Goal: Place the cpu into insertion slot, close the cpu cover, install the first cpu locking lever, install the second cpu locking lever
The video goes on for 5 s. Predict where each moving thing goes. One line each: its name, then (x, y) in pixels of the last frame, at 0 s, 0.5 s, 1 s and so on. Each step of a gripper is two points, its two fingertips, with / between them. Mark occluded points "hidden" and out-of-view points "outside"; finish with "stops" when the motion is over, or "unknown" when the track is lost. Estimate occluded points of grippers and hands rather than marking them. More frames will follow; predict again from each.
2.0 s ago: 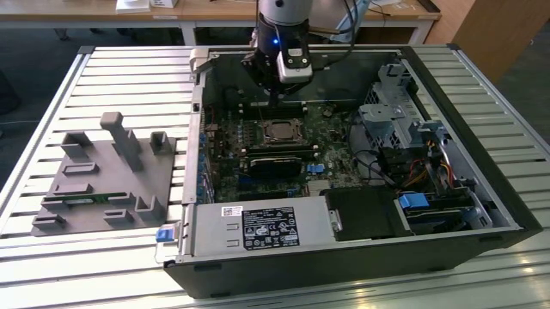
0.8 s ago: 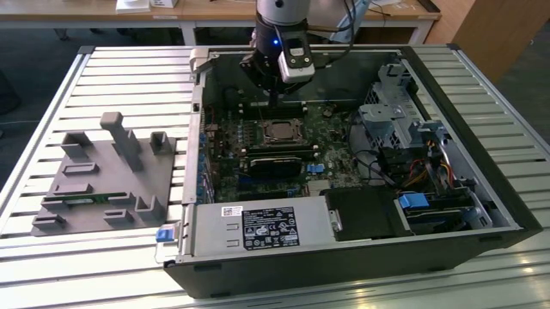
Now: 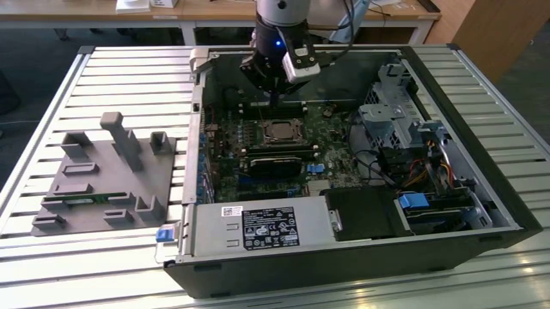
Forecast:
gripper: (274, 105)/(274, 105) (273, 106)/(272, 106) (272, 107)/(272, 107) (271, 107)/(271, 107) (265, 108)/(264, 108) (261, 109)/(261, 109) (258, 109)/(258, 109) (256, 109)/(256, 109) (254, 108)/(254, 108) stops

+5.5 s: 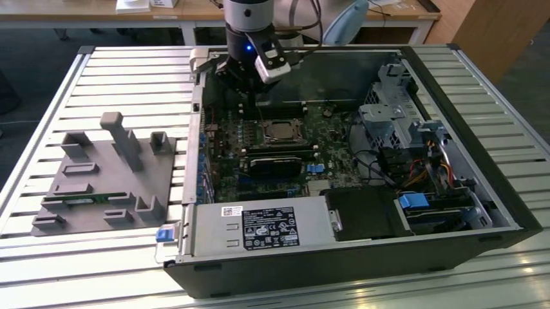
gripper: (252, 105)/(252, 105) (252, 104)/(252, 104) (255, 104)/(255, 104) (258, 104)/(258, 104) (258, 104)/(258, 104) (259, 104)/(258, 104) (259, 104)/(259, 104) (263, 104)/(263, 104) (271, 105)/(270, 105) stops

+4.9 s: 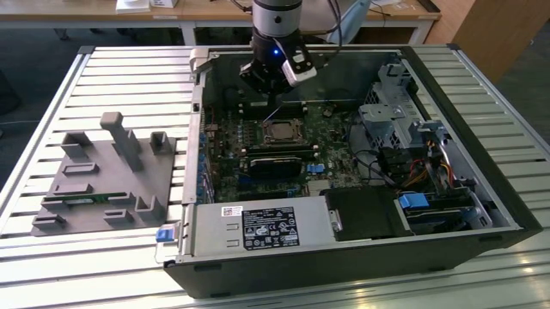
gripper: (272, 105)/(272, 105) (273, 105)/(273, 105) (275, 105)/(275, 105) (277, 106)/(277, 106) (280, 106)/(280, 106) (282, 106)/(282, 106) (284, 107)/(284, 107) (286, 109)/(285, 109) (286, 111)/(286, 111) stops

